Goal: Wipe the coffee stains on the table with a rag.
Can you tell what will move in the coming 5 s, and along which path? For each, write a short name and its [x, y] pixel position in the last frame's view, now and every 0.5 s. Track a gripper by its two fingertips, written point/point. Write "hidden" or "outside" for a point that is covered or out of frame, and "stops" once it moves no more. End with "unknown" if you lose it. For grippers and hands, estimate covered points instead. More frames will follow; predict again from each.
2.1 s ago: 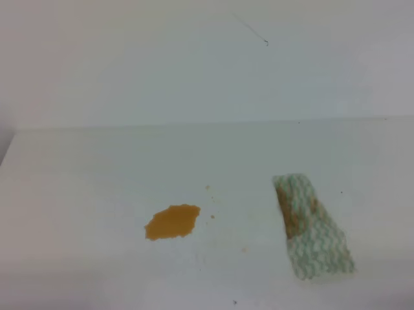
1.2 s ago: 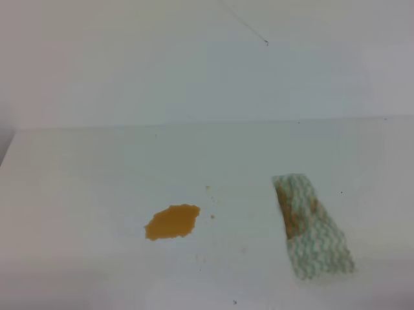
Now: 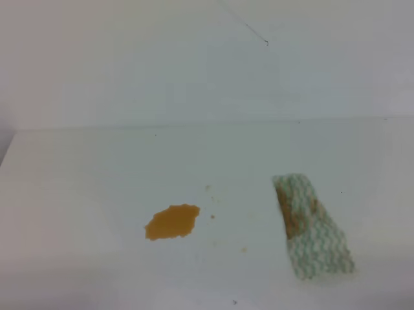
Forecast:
robot's right gripper: outside outside outside outside outside [370, 170]/[393, 159] [317, 189]/[340, 177] [310, 211]/[328, 201] [313, 202]/[322, 196] [301, 194]/[326, 180] [300, 205]/[315, 196]

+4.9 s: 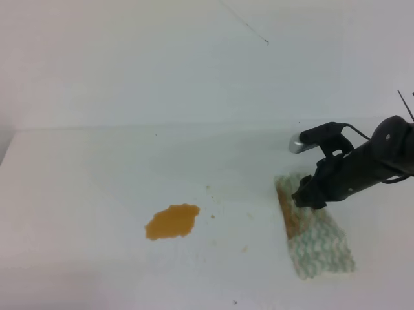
green and white patterned rag: [312, 229] [305, 232] [245, 220] [215, 221] [177, 213] [163, 227] [165, 231] [170, 231] [176, 231] [196, 201] [230, 181]
robot's right gripper: [300, 204]/[320, 193] [281, 201]/[283, 199] [218, 189]/[220, 188] [189, 206]/[191, 204] [153, 192]/[154, 191] [137, 213]/[139, 211] [172, 201]/[173, 200] [176, 208]/[177, 206] [163, 218]/[164, 217] [218, 180]/[219, 179] [224, 128]/[225, 127]

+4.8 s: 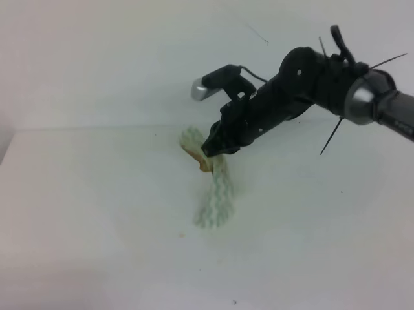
green and white patterned rag: [211, 178] [258, 186] [295, 196] [295, 207] [294, 211] stops
robot's right gripper: [215, 151]/[216, 149] [264, 120]/[266, 119] [300, 169]/[301, 169] [290, 177]/[309, 168] [296, 127]/[328, 110] outside outside outside outside outside outside

